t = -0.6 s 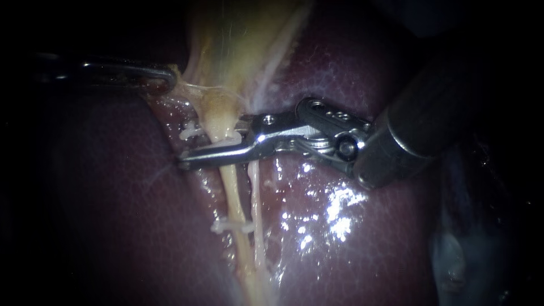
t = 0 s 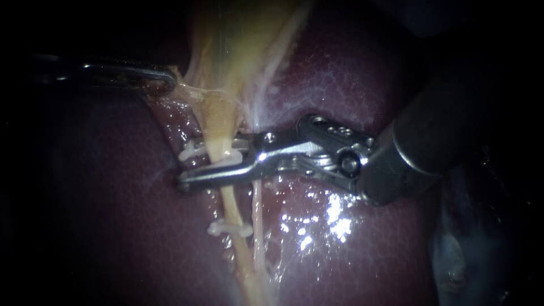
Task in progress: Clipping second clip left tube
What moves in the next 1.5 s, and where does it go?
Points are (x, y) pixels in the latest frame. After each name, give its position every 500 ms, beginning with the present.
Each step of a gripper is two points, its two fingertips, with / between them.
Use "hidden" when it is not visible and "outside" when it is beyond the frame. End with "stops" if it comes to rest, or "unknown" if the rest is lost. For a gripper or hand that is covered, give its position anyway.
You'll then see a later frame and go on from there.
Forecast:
white surgical clip: (211, 154) (211, 209) (215, 219) (213, 224)
right gripper: (183, 149)/(179, 184) (182, 202)/(183, 243) (185, 215)/(189, 250) (181, 226)/(184, 243)

